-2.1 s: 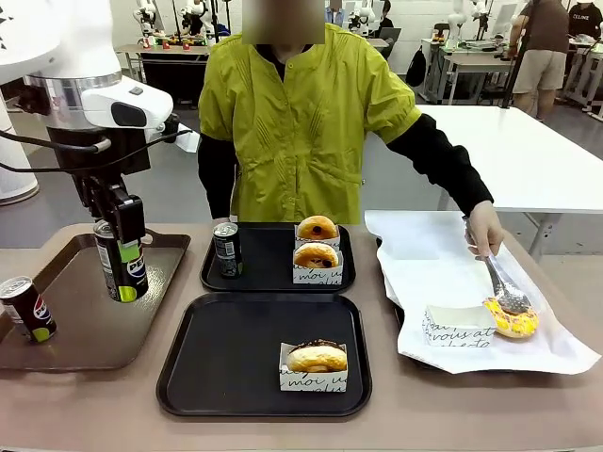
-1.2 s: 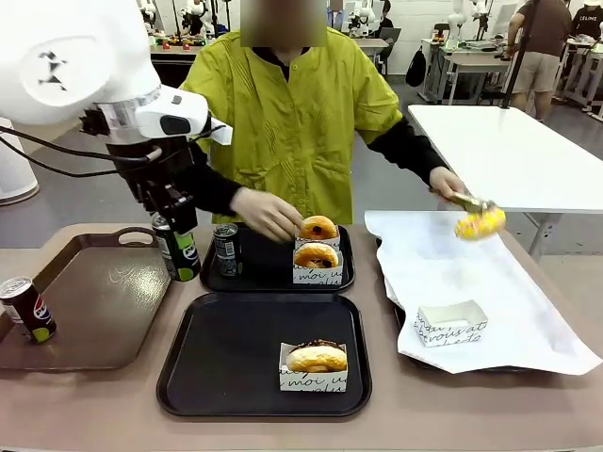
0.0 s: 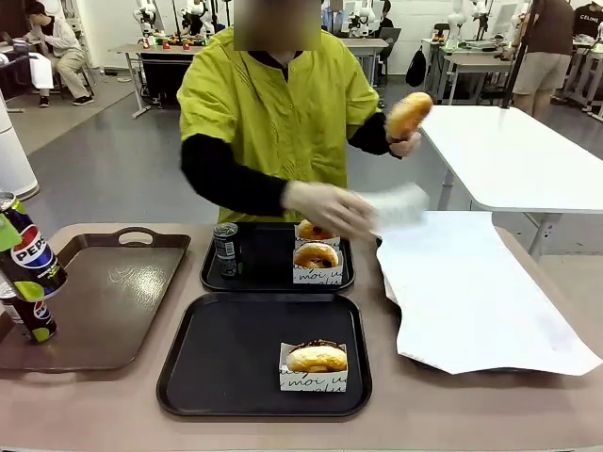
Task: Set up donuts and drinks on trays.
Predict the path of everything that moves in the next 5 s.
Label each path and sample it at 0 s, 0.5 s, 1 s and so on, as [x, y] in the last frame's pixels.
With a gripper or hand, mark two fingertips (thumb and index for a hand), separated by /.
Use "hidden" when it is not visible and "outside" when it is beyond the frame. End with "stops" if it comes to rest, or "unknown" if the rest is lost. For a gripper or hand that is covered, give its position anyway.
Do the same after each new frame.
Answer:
black Pepsi can: [25, 247] [25, 247] [25, 247] [25, 247] [25, 247] [25, 247] [25, 247] [25, 247] [50, 258] [155, 279] [178, 298]
yellow sprinkled donut: [409, 115] [295, 122] [279, 145] [263, 167] [267, 186] [276, 222] [321, 315] stops
white paper box with lettering: [394, 209] [269, 181] [267, 180] [264, 179] [268, 204] [279, 244] [319, 325] stops
metal tongs: [400, 132] [339, 136] [326, 141] [314, 147] [345, 150] [371, 153] [383, 151] [367, 160] [338, 157] [335, 151] [347, 153]
hand on the left: [370, 209]/[375, 220] [250, 169]/[253, 182] [246, 166]/[250, 178] [243, 163]/[246, 175] [244, 184]/[246, 200] [251, 220]/[254, 241] [294, 301]/[297, 328] [263, 211]/[260, 223] [224, 226]/[218, 235] outside outside
hand on the right: [393, 138]/[409, 147] [350, 149]/[357, 153] [339, 147]/[342, 154] [329, 145]/[328, 155] [350, 151]/[345, 164] [368, 157]/[360, 171] [376, 145]/[373, 165] [363, 155]/[361, 174] [339, 162]/[333, 180] [341, 164]/[327, 172] [350, 161]/[340, 176]
robot's left gripper: [8, 245]/[1, 225] [8, 245]/[1, 225] [8, 245]/[1, 225] [8, 245]/[1, 225] [8, 245]/[1, 225] [8, 245]/[1, 225] [8, 245]/[1, 225] [8, 245]/[1, 225] [42, 255]/[34, 233] [163, 280]/[147, 261] [197, 305]/[176, 289]

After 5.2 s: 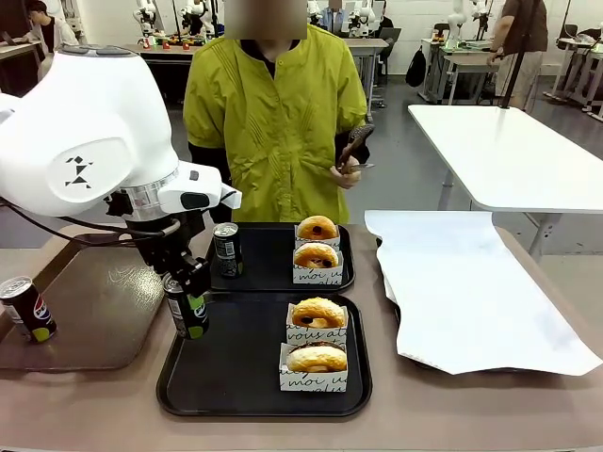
black Pepsi can: [187, 305] [199, 312] [214, 318] stops
metal tongs: [351, 154] [359, 155] [362, 157] [362, 159] [362, 159] [362, 160] [363, 160] [363, 160] [364, 161] stops
hand on the right: [353, 160]/[345, 177] [359, 162]/[351, 180] [362, 164]/[352, 182] [362, 165]/[353, 182] [363, 166]/[354, 183] stops
robot's left gripper: [197, 305]/[175, 289] [208, 310]/[185, 298] [230, 317]/[200, 305] [234, 319]/[200, 303] [224, 309]/[185, 290] [137, 245]/[90, 232] [96, 239]/[48, 231] [101, 237]/[53, 227] [89, 223]/[44, 224] outside outside

